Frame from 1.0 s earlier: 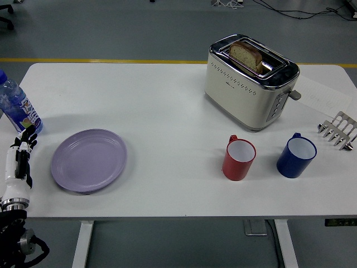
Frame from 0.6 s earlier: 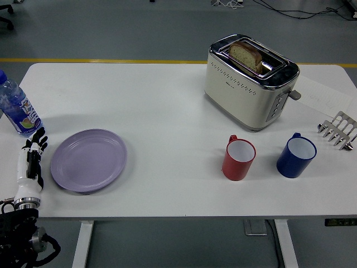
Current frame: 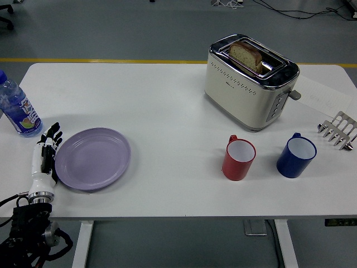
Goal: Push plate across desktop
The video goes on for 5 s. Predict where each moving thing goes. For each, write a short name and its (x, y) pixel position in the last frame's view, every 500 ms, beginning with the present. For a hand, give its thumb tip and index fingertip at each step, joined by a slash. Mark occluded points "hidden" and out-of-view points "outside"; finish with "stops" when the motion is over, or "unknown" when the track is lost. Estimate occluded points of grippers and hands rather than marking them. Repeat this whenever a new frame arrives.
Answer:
purple plate: (93, 159) (105, 156) (122, 154) (135, 153) (158, 161) (177, 168) (183, 170) stops
black and white robot hand: (44, 135)/(57, 123) (60, 135)/(74, 123) (76, 135)/(91, 124) (91, 133)/(106, 122) (115, 137)/(131, 128) (138, 137)/(155, 130) (141, 135)/(158, 128) (105, 122)/(122, 112) (38, 110)/(54, 103) (19, 116)/(37, 108) (20, 119)/(39, 111)

